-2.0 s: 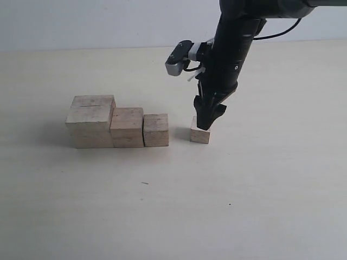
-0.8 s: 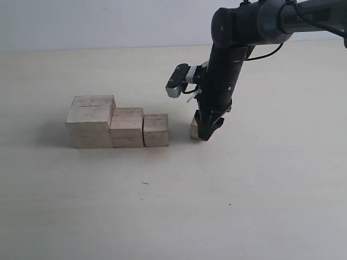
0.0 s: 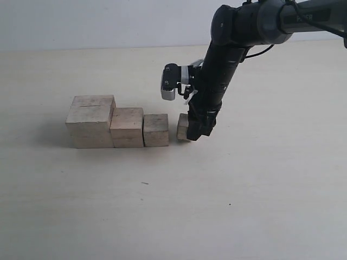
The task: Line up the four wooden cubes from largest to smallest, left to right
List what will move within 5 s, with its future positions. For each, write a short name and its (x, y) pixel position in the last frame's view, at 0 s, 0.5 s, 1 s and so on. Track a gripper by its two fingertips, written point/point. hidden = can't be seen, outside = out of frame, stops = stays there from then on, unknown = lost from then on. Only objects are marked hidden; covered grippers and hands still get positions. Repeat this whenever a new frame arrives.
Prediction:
smallest wooden cube: (187, 128) (183, 126) (182, 126) (181, 128) (178, 129) stops
robot's right gripper: (191, 139)/(192, 124) (187, 138)/(187, 122) (185, 138)/(186, 122) (186, 140)/(186, 125) (182, 142)/(183, 127) (182, 142)/(183, 127) (182, 144)/(183, 125) (189, 128)/(193, 107) (191, 114)/(201, 94) (187, 120)/(198, 102) (189, 117)/(200, 98)

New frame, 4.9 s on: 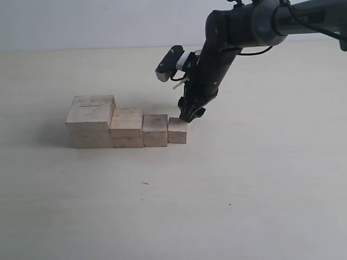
robot's right gripper: (186, 120)/(197, 102) (195, 122)/(207, 105) (190, 124)/(203, 109) (190, 125)/(203, 110) (197, 122)/(208, 105) (181, 105)/(195, 89) (179, 111)/(193, 96) (175, 110)/(190, 96) (173, 117)/(189, 104) (189, 100)/(205, 86) (193, 121)/(210, 109)

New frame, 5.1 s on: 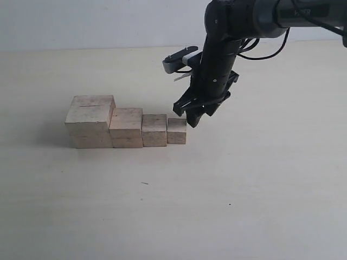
robot's right gripper: (191, 125)/(209, 114) (184, 128)/(201, 119) (190, 115)/(208, 105) (192, 94)/(192, 94) (224, 47)/(225, 47) outside outside outside outside outside outside

